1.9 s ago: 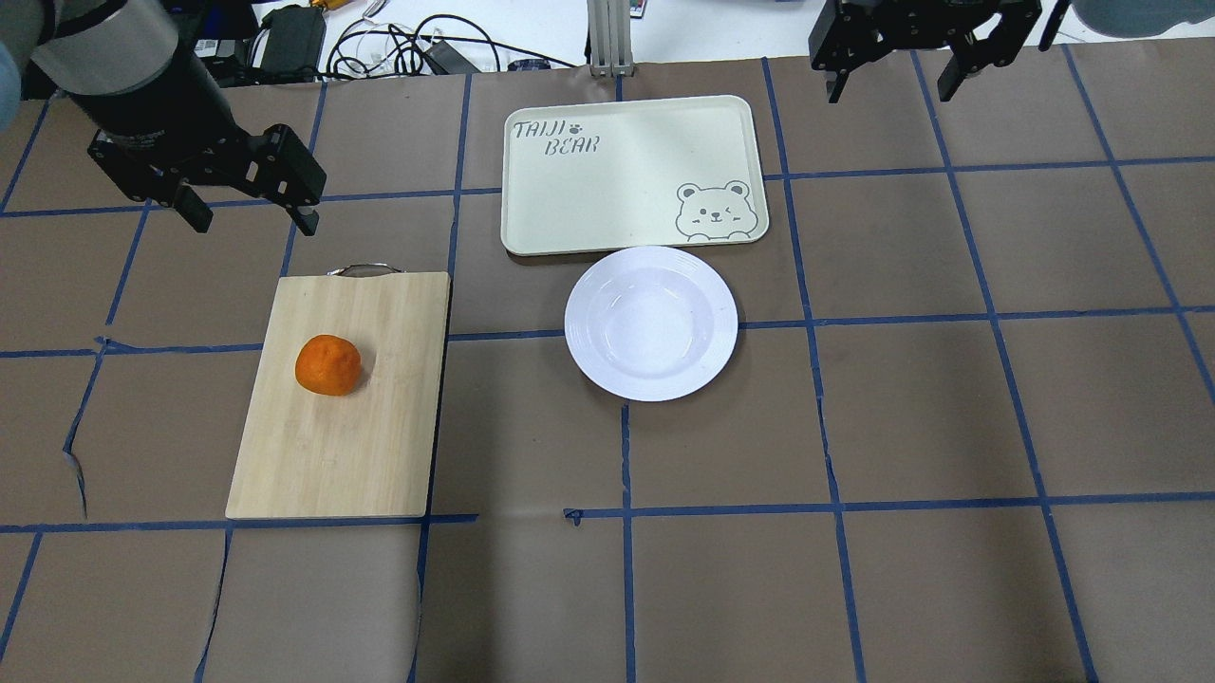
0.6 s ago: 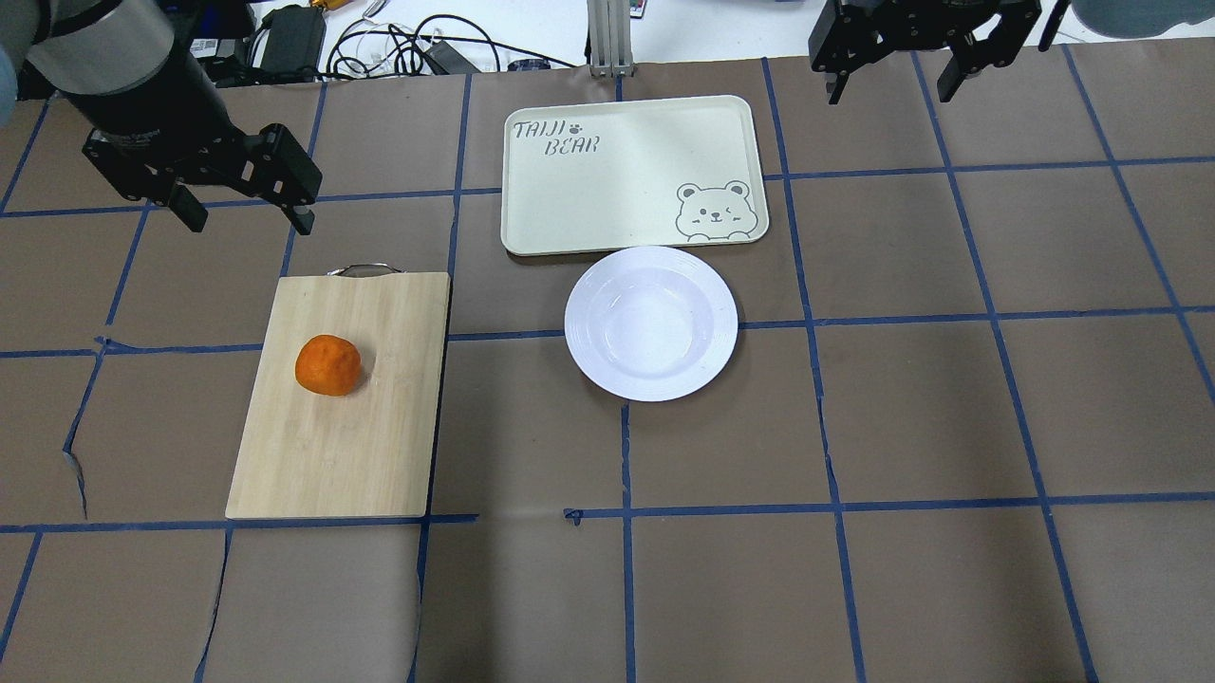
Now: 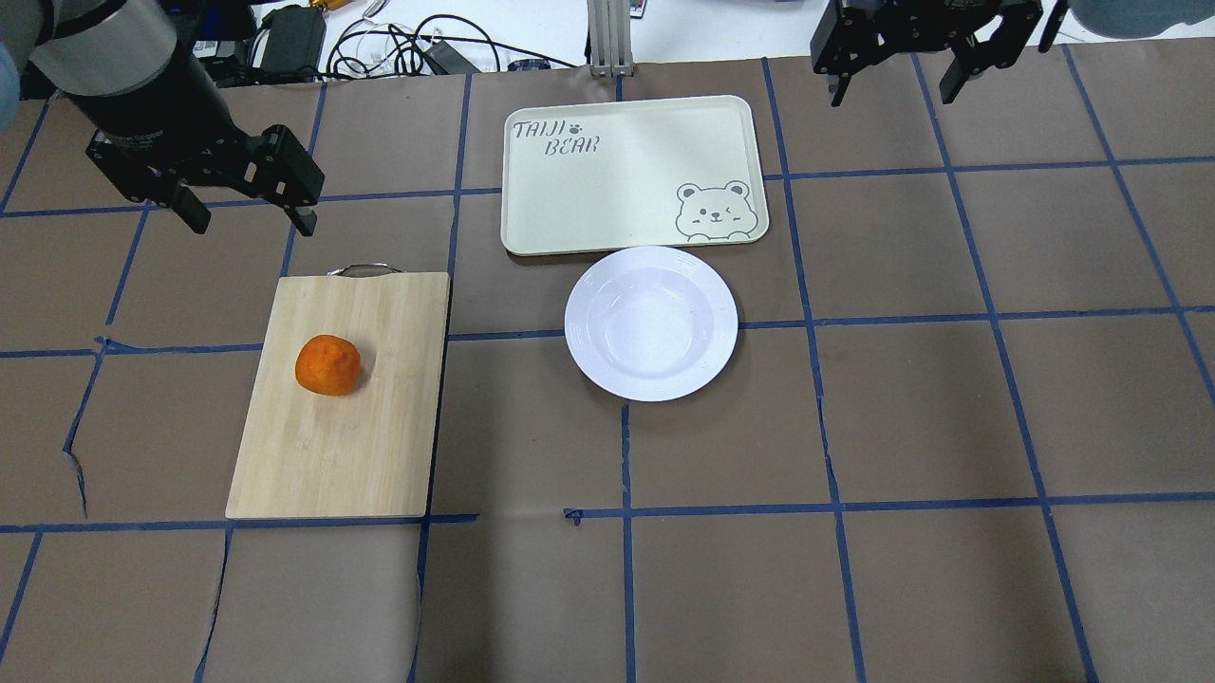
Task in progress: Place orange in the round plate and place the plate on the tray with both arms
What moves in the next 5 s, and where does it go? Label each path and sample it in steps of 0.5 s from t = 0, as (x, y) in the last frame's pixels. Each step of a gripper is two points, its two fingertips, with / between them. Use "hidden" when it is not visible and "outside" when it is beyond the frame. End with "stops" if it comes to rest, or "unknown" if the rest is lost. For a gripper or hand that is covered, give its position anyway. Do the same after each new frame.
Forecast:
robot's left gripper: (209, 227)/(307, 228) (209, 226)/(306, 228) (209, 226)/(307, 228) (208, 229)/(306, 231) (205, 236)/(302, 235) (196, 236)/(292, 234) (217, 262)/(307, 259) (230, 315)/(309, 307) (260, 354)/(332, 345) (282, 368)/(350, 360) (293, 378)/(358, 370)

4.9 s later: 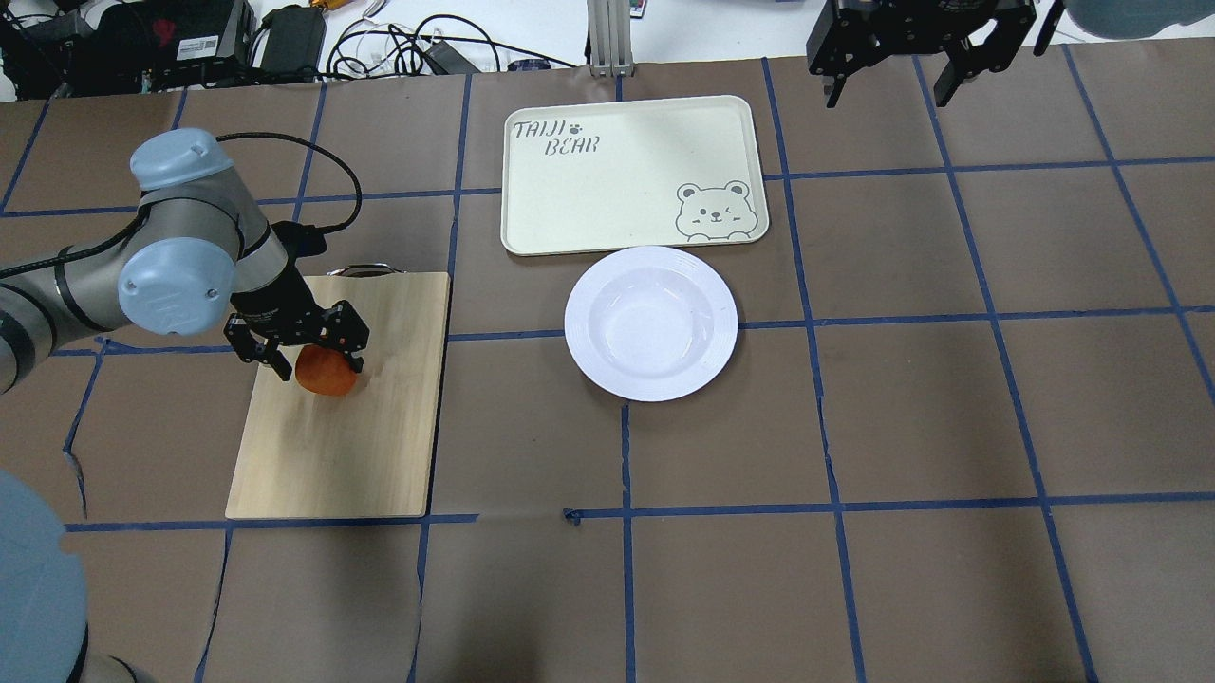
orange: (326, 366) (330, 362) (337, 318) (360, 258) (451, 239) (566, 246) (619, 267) (637, 285) (632, 291) (627, 297) (622, 303)
robot's left gripper: (291, 376)/(357, 368) (305, 379)/(359, 372) (320, 343)/(370, 333) (346, 263)/(398, 256) (446, 244)/(498, 236) (560, 257)/(610, 243) (601, 283)/(651, 267) (614, 293)/(668, 271) (569, 266)/(634, 247) (432, 219)/(502, 202) (303, 198)/(384, 172)
robot's right gripper: (833, 100)/(933, 100) (833, 104)/(933, 104) (835, 104)/(936, 104) (836, 113)/(936, 114) (833, 123)/(932, 123) (833, 124)/(932, 123) (839, 123)/(940, 121) (845, 122)/(947, 118) (838, 129)/(939, 124) (803, 140)/(895, 140) (762, 149)/(844, 154)

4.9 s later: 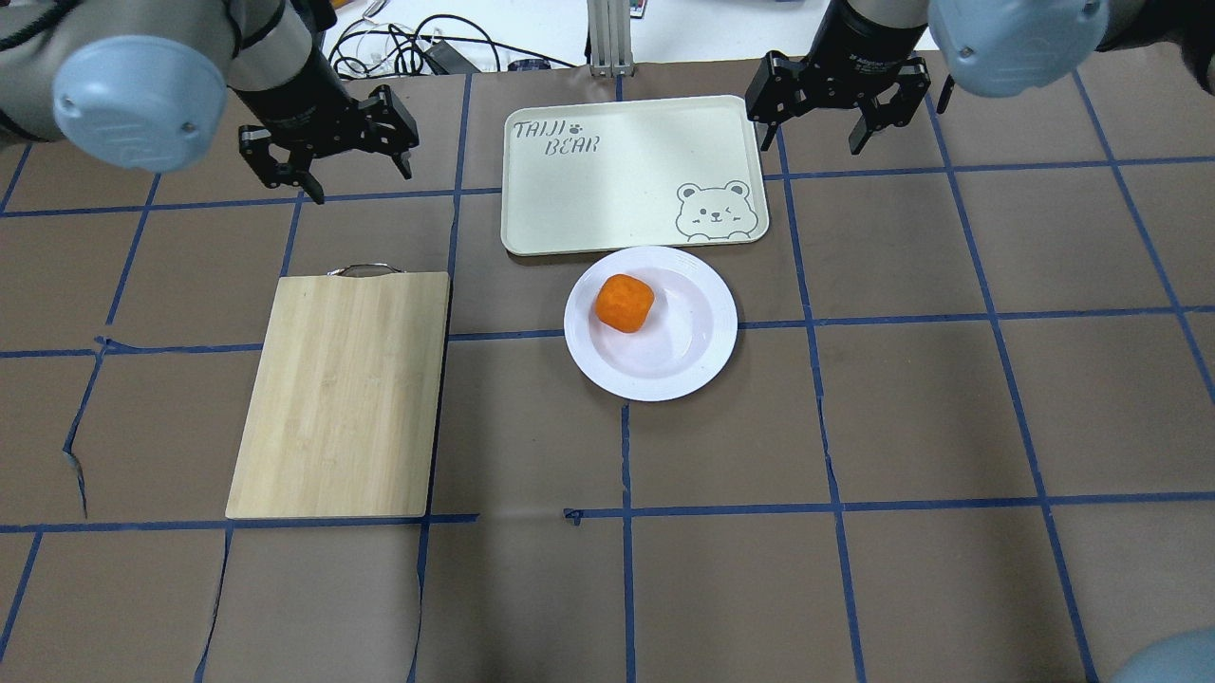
robot's left gripper: (327, 198)/(406, 174) (274, 202)/(359, 173) (271, 200)/(359, 172) (271, 207)/(360, 178) (279, 239)/(368, 213) (284, 256)/(371, 233) stops
robot's right gripper: (765, 145)/(848, 149) (728, 190)/(801, 199) (680, 273)/(740, 287) (670, 296)/(727, 311) (674, 270)/(732, 285) (687, 273)/(746, 286) (683, 289)/(740, 304) (675, 298)/(731, 317) (673, 292)/(727, 318) (675, 309)/(725, 337) (683, 322)/(715, 340)

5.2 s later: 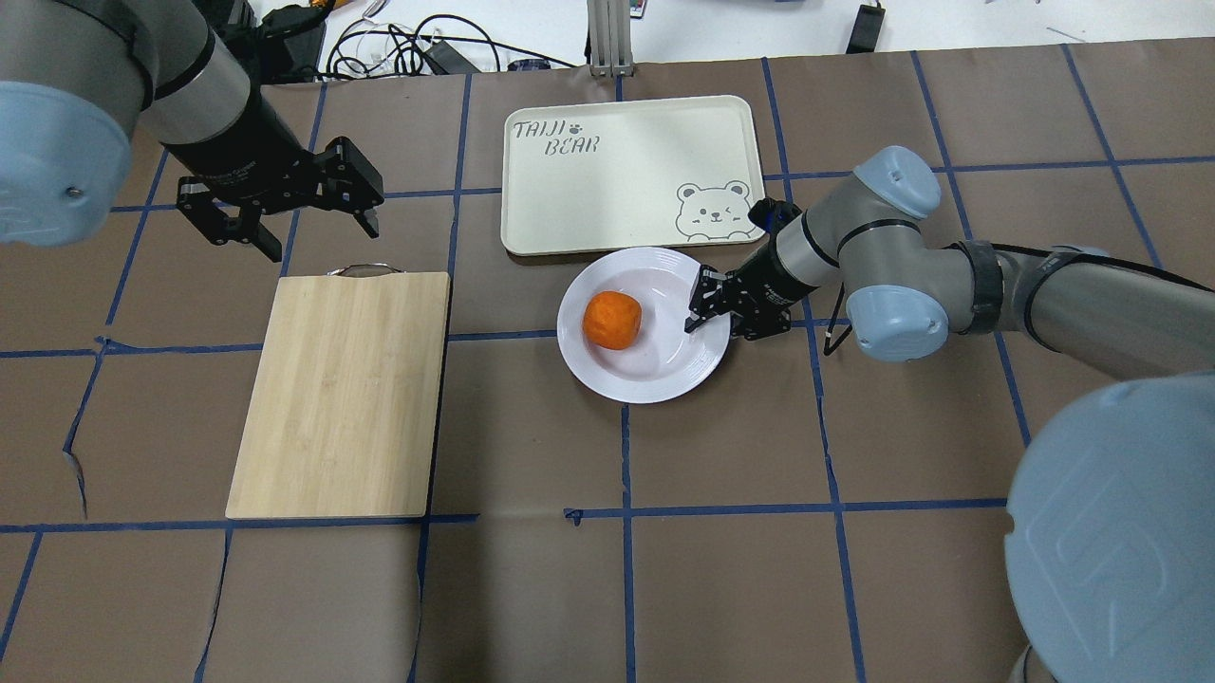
orange: (611, 319) (612, 250) (613, 181) (613, 138) (609, 140) (608, 159) (615, 169) stops
white round plate: (644, 324) (644, 254) (645, 184) (644, 142) (640, 146) (637, 160) stops
robot's left gripper: (283, 254)/(371, 231) (284, 255)/(371, 232) (284, 256)/(372, 233) (285, 256)/(372, 233) (286, 256)/(373, 234) (283, 252)/(371, 234) (270, 242)/(361, 230) (260, 239)/(353, 227) stops
robot's right gripper: (693, 327)/(711, 336) (703, 313)/(707, 315) (700, 204)/(704, 206) (691, 136)/(695, 139) (684, 163)/(688, 166) (685, 140)/(710, 157) (736, 73)/(802, 94) (779, 82)/(872, 78) (766, 148)/(863, 137) (772, 147)/(871, 135) (772, 146)/(872, 134)

